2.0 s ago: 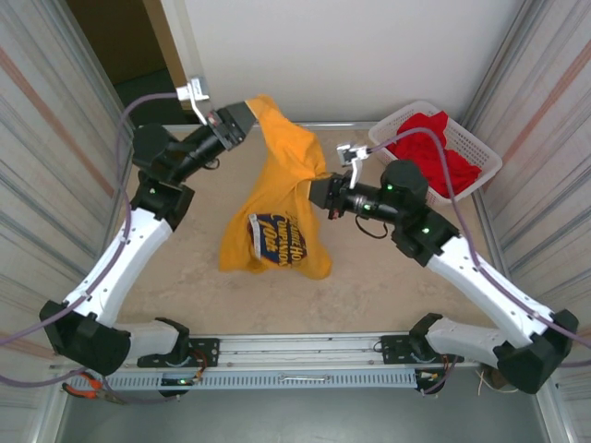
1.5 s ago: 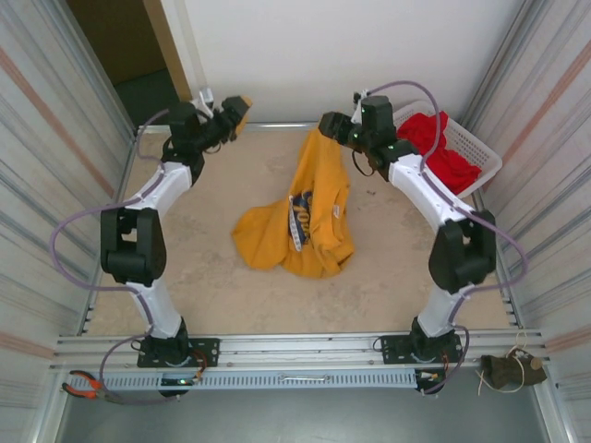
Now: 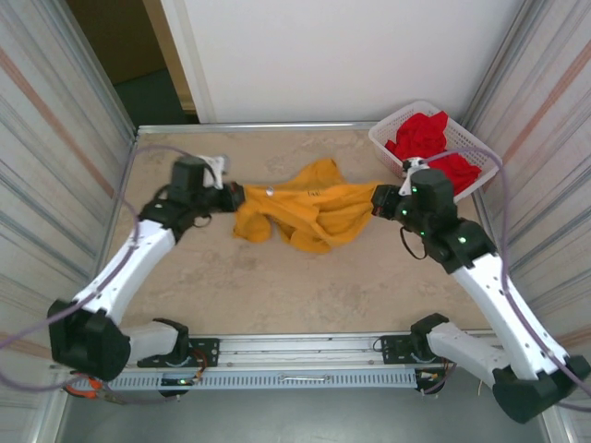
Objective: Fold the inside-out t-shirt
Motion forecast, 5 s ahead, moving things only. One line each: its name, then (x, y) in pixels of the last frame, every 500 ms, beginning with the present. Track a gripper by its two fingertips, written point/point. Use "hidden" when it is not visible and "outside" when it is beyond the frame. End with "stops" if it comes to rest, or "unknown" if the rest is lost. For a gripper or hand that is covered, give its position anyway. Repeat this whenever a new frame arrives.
orange t-shirt: (306, 207) (287, 227) (280, 235) stops
robot's left gripper: (245, 194)/(246, 194) (222, 185)/(236, 181) (285, 214)/(305, 223) (307, 219)/(326, 232) (309, 208)/(309, 208) (316, 209)/(317, 209) (318, 211)/(318, 212) (319, 211)/(319, 211) (291, 203)/(292, 203) (284, 206)/(294, 210) (300, 221)/(314, 228)
robot's right gripper: (376, 191)/(376, 191) (362, 200)/(363, 200) (351, 200)/(351, 200) (350, 200)/(351, 200) (349, 211)/(364, 216) (332, 222)/(356, 223) (330, 217)/(354, 217) (315, 218)/(333, 216) (330, 204)/(330, 204) (333, 207)/(334, 207) (333, 209)/(333, 209)

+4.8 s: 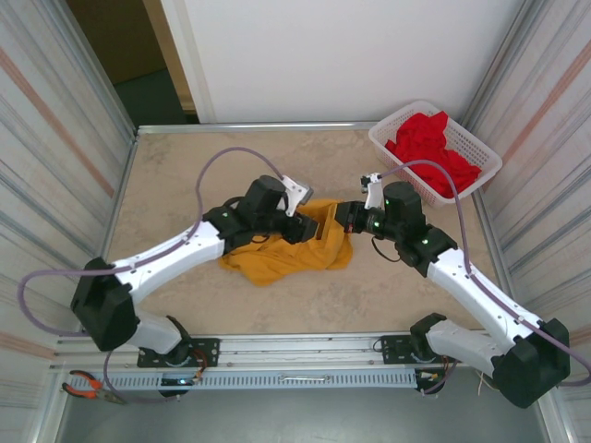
orange t-shirt: (281, 236) (281, 236) (286, 236) (286, 236) (286, 235) (286, 235) (289, 232) stops
robot's left gripper: (304, 218)/(316, 226) (303, 220)/(319, 227) (310, 223)/(311, 223) (309, 210)/(309, 210) (310, 208)/(310, 209) (310, 208)/(310, 209) (301, 200)/(304, 202) (288, 199)/(301, 206) (308, 212)/(323, 224) (314, 198)/(314, 198) (315, 201)/(316, 202)
robot's right gripper: (333, 208)/(333, 208) (333, 209)/(333, 209) (350, 203)/(350, 203) (339, 212)/(352, 216) (330, 212)/(348, 213) (317, 208)/(327, 207) (335, 196)/(335, 196) (333, 195)/(333, 195) (335, 193)/(335, 194) (342, 194)/(342, 194) (342, 196)/(353, 202)

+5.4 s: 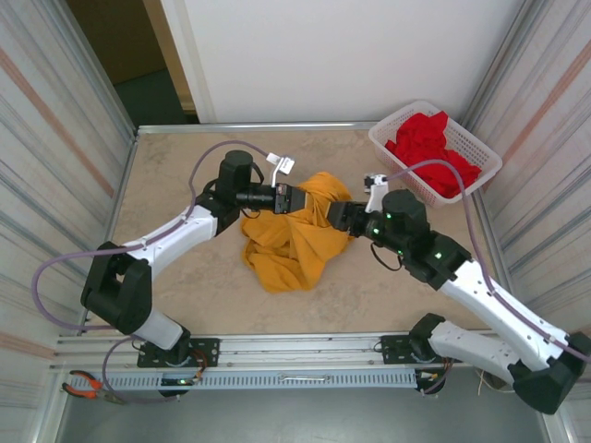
orange t-shirt: (295, 233) (295, 233) (299, 240) (302, 243) (302, 243) (305, 241) (303, 233) (302, 230) (303, 232) stops
robot's left gripper: (314, 201)/(314, 202) (311, 202)/(311, 202) (291, 197)/(296, 195) (300, 192)/(309, 197) (313, 188)/(320, 196) (327, 189)/(327, 190) (320, 168)/(320, 168) (310, 156)/(311, 156) (314, 161)/(316, 162) (291, 191)/(303, 199) (315, 203)/(327, 218)
robot's right gripper: (329, 205)/(342, 205) (312, 211)/(321, 211) (334, 194)/(334, 194) (329, 194)/(329, 194) (328, 195)/(328, 195) (329, 194)/(331, 194) (329, 212)/(343, 213) (319, 192)/(337, 186) (324, 181)/(325, 181) (333, 188)/(334, 188) (333, 189)/(333, 189)

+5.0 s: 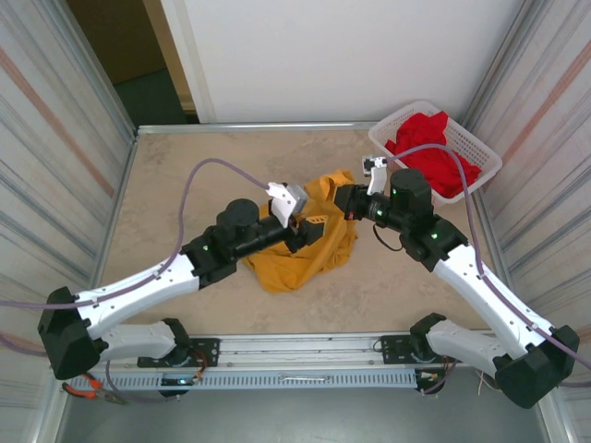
robot's left gripper: (315, 203)/(327, 218) (318, 188)/(330, 200) (310, 169)/(310, 169) (303, 167)/(303, 167) (305, 168)/(306, 168) (294, 163)/(294, 163) (278, 182)/(286, 182) (299, 183)/(310, 184) (314, 187)/(314, 187) (305, 171)/(305, 172) (300, 168)/(300, 168)
robot's right gripper: (333, 189)/(333, 189) (335, 191)/(335, 191) (337, 192)/(341, 192) (342, 186)/(359, 189) (310, 180)/(331, 177) (320, 190)/(320, 190) (328, 184)/(328, 183) (326, 184)/(326, 184) (337, 190)/(337, 190) (331, 202)/(338, 205) (336, 181)/(348, 183)

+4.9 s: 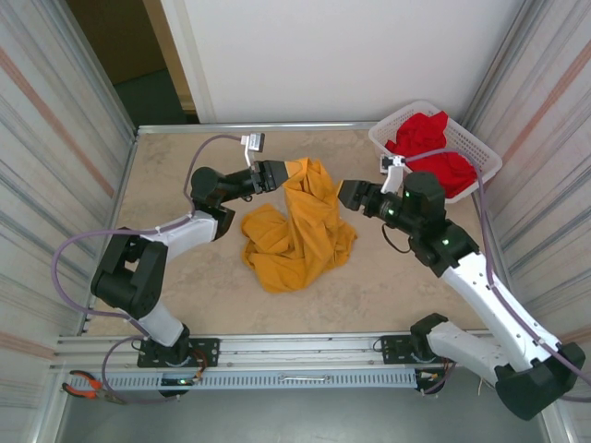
robot's left gripper: (300, 168)/(300, 168) (303, 171)/(303, 171) (280, 166)/(280, 164) (282, 197)/(292, 200) (309, 192)/(323, 200) (294, 188)/(310, 194) (315, 198)/(315, 198) (313, 188)/(313, 188) (304, 170)/(304, 170) (301, 170)/(301, 170) (293, 168)/(293, 168)
robot's right gripper: (339, 184)/(354, 185) (323, 181)/(335, 183) (327, 170)/(327, 170) (323, 173)/(323, 173) (324, 177)/(324, 177) (324, 178)/(324, 178) (330, 176)/(330, 176) (331, 194)/(331, 194) (338, 185)/(352, 192) (315, 182)/(324, 200) (308, 181)/(308, 181)

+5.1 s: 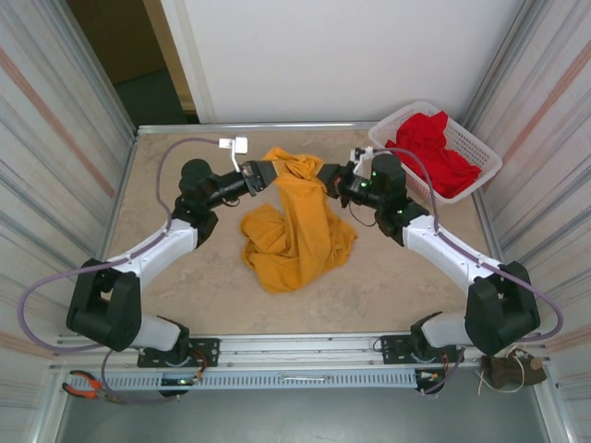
orange t-shirt: (297, 225) (298, 217) (299, 219) (299, 220) (299, 221) (299, 223) (298, 224) (298, 224) (306, 222) (326, 217) (343, 212)
robot's left gripper: (283, 164)/(283, 164) (276, 161)/(279, 160) (271, 148)/(279, 154) (302, 159)/(309, 168) (302, 164)/(308, 170) (309, 167)/(310, 167) (310, 146)/(310, 147) (312, 149)/(312, 149) (312, 145)/(314, 149) (267, 162)/(280, 166) (278, 224)/(293, 223)
robot's right gripper: (313, 172)/(313, 172) (310, 143)/(310, 143) (315, 148)/(315, 148) (314, 150)/(314, 150) (314, 152)/(314, 152) (327, 150)/(326, 158) (352, 156)/(363, 162) (325, 154)/(338, 153) (332, 152)/(332, 152) (357, 115)/(357, 115) (363, 124)/(363, 124)

